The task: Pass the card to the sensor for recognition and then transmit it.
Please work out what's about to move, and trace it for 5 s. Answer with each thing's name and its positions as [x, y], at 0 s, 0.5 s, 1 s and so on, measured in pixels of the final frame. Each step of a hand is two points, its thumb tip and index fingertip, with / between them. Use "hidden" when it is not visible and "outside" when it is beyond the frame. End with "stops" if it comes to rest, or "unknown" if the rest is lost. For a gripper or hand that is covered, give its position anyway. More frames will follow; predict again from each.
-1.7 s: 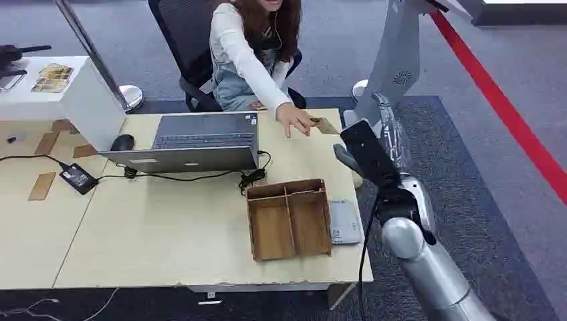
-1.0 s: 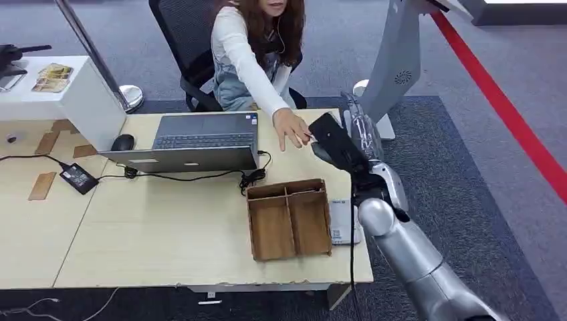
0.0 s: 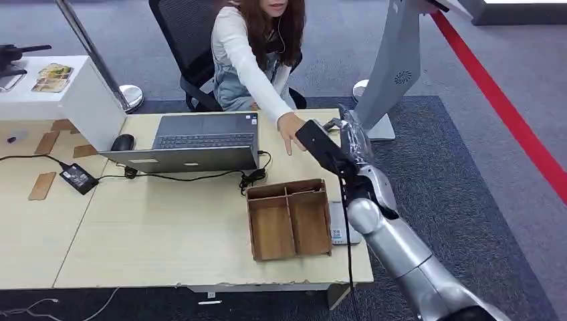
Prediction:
yellow card: [326, 129] [350, 116] [372, 116] [382, 169] [369, 199] [358, 213] [347, 227] [347, 227] [362, 157] [355, 85] [319, 68]
robot hand: [321, 133]/[324, 127] [344, 119]/[346, 109] [365, 119]/[367, 107] [374, 173]/[381, 160] [362, 202]/[368, 189] [351, 217]/[354, 204] [341, 231]/[343, 218] [341, 231]/[343, 218] [354, 160]/[356, 148] [347, 90]/[346, 74] [312, 74]/[313, 59]
human hand on the left: [314, 129]/[314, 136] [292, 105]/[294, 111] [274, 88]/[277, 93] [270, 95]/[274, 101] [269, 95]/[274, 101] [269, 95]/[274, 101] [269, 96]/[274, 102] [269, 96]/[274, 102] [273, 90]/[276, 95] [299, 72]/[306, 92] [297, 75]/[301, 89]
human hand on the right: [255, 104]/[252, 107] [257, 102]/[251, 106] [258, 102]/[250, 106] [257, 104]/[249, 107] [256, 105]/[248, 107] [256, 105]/[248, 108] [256, 106]/[248, 108] [256, 106]/[248, 108] [276, 90]/[273, 99] [267, 101]/[262, 107] [269, 101]/[265, 107]

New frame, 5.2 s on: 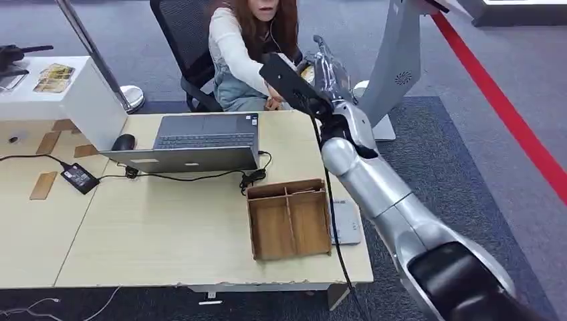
yellow card: [308, 74] [291, 77] [266, 102] [262, 101] hidden hidden hidden hidden hidden hidden hidden
robot hand: [302, 81]/[300, 66] [286, 85]/[285, 66] [308, 124]/[334, 70] [333, 166]/[349, 108] [310, 189]/[315, 133] [292, 197]/[290, 145] [295, 198]/[296, 149] [298, 198]/[300, 153] [299, 199]/[301, 156] [298, 198]/[300, 159] [298, 197]/[300, 162]
human hand on the left: [291, 78]/[291, 92] [282, 80]/[280, 90] [265, 98]/[268, 105] stops

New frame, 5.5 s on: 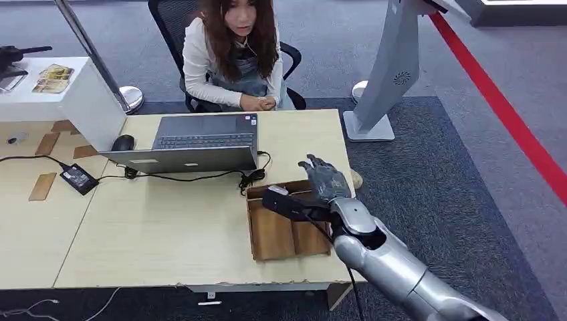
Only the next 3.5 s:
thin white-edged card: [305, 192] [303, 187] [302, 183] [302, 173] [295, 156] [288, 139] [283, 129] hidden
robot hand: [298, 196]/[299, 164] [300, 189]/[301, 179] [300, 186]/[300, 177] [300, 175]/[301, 165] [297, 154]/[300, 137] [295, 132]/[300, 109] [291, 122]/[301, 89] [286, 127]/[304, 82]
human hand on the left: [260, 98]/[265, 105] [260, 98]/[265, 105] [262, 97]/[267, 103] [270, 93]/[275, 101] [273, 104]/[279, 111] [276, 116]/[282, 121] [277, 115]/[282, 120] [273, 96]/[277, 102]

